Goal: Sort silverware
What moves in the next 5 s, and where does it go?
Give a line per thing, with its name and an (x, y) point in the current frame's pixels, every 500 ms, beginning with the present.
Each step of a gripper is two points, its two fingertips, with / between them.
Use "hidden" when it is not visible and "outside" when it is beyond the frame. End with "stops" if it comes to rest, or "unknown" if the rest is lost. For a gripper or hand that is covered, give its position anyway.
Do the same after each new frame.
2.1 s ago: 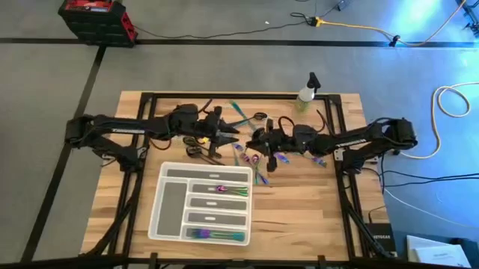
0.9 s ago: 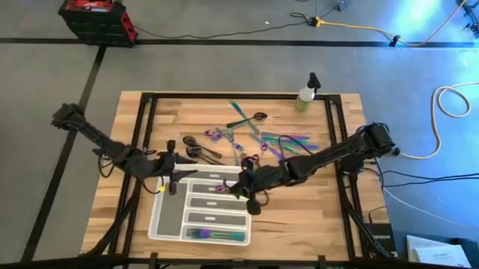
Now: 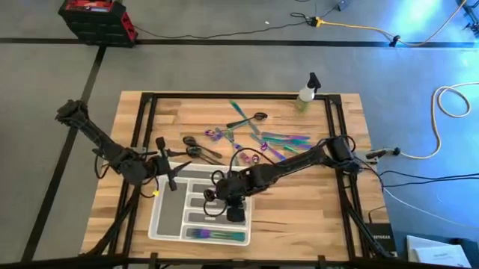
right gripper: (226, 199)/(226, 196) (229, 201)/(229, 198) (228, 203)/(228, 199) (228, 204)/(228, 198) (229, 202)/(228, 194) (230, 188)/(228, 181) (248, 158)/(246, 151) (253, 155)/(252, 148) (252, 160)/(253, 153) (254, 164)/(256, 156) (260, 164)/(263, 157)

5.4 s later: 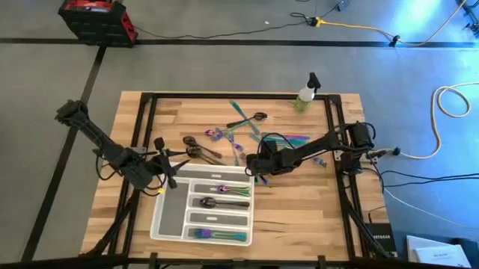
small iridescent spoon: hidden hidden hidden (238, 164) (234, 182) (232, 189) stops
right gripper: (264, 164)/(269, 158) (265, 162)/(267, 159) (258, 161)/(260, 158) (237, 166)/(239, 163) (234, 183)/(235, 181) (232, 191)/(232, 188) (231, 191)/(231, 188) (232, 192)/(232, 187) (232, 192)/(232, 185) (231, 181)/(231, 175) (231, 143)/(233, 136)

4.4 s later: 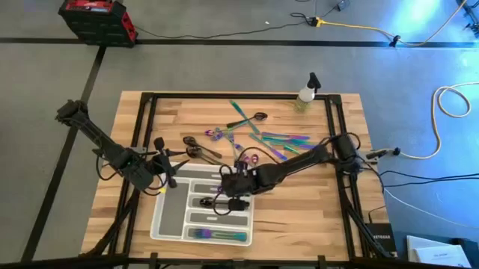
iridescent fork: (305, 155) (305, 155) (305, 155) (305, 155) (305, 155) (305, 155) (305, 155) (298, 150) (289, 145) (281, 143) (281, 143)
right gripper: (231, 189)/(231, 182) (231, 151)/(232, 144) (251, 136)/(253, 129) (280, 144)/(283, 138) (294, 152)/(298, 145) (297, 154)/(300, 148) (298, 155)/(300, 150) (293, 150)/(295, 146) (287, 145)/(290, 141) (282, 143)/(286, 136) (278, 145)/(282, 138)

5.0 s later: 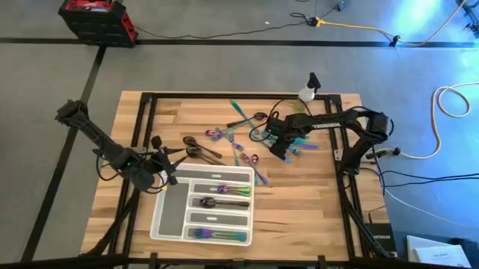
iridescent fork: (281, 143) (281, 142) (281, 142) (272, 145) (272, 147) (272, 147) (272, 146) (272, 146) (262, 142) (252, 138) (251, 135)
left gripper: (185, 149)/(188, 156) (185, 149)/(188, 156) (185, 149)/(188, 156) (185, 149)/(188, 156) (185, 149)/(188, 156) (185, 149)/(188, 156) (185, 149)/(188, 156) (185, 149)/(188, 156) (184, 146)/(187, 153) (187, 142)/(191, 151) (207, 144)/(210, 154)
right gripper: (278, 145)/(282, 138) (278, 144)/(281, 139) (278, 142)/(281, 138) (277, 147)/(281, 141) (274, 152)/(279, 146) (273, 150)/(277, 146) (273, 149)/(276, 146) (273, 148)/(275, 146) (263, 146)/(266, 144) (252, 144)/(255, 143) (250, 139)/(253, 137)

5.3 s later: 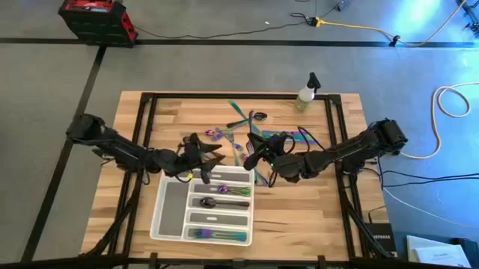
iridescent fork: (250, 132) (247, 133) (243, 136) (241, 139) (238, 142) (237, 143) (236, 145) (235, 148) (235, 151) (232, 155) (220, 168)
left gripper: (222, 146)/(225, 156) (237, 148)/(240, 158) (243, 148)/(247, 158) (243, 147)/(247, 158) (242, 148)/(247, 158) (242, 148)/(246, 157) (242, 150)/(245, 156) (242, 151)/(243, 154) (243, 150)/(244, 152) (237, 151)/(237, 153) (216, 164)/(216, 168)
right gripper: (249, 134)/(251, 133) (245, 133)/(248, 132) (242, 137)/(245, 135) (240, 140)/(242, 139) (237, 144)/(240, 142) (236, 145)/(239, 142) (236, 149)/(243, 143) (238, 155)/(249, 145) (248, 163)/(258, 153) (246, 175)/(249, 168) (235, 172)/(240, 168)

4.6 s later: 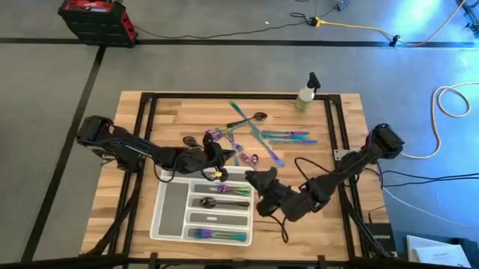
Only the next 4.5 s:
iridescent fork: (231, 156) (218, 170) (221, 181) (222, 194) (219, 213) (218, 229) (224, 231) stops
left gripper: (235, 151)/(235, 154) (212, 167)/(212, 171) (208, 179)/(207, 182) (204, 193)/(204, 196) (202, 211)/(201, 215) (202, 226)/(201, 230) (209, 228)/(208, 231) (210, 227)/(210, 232) (213, 225)/(211, 234) (218, 222)/(212, 230)
right gripper: (245, 177)/(246, 171) (232, 170)/(238, 167) (244, 176)/(248, 170) (253, 182)/(256, 173) (258, 191)/(263, 177) (261, 198)/(268, 181) (261, 198)/(268, 181) (254, 193)/(255, 183) (237, 221)/(234, 211) (230, 227)/(227, 217)

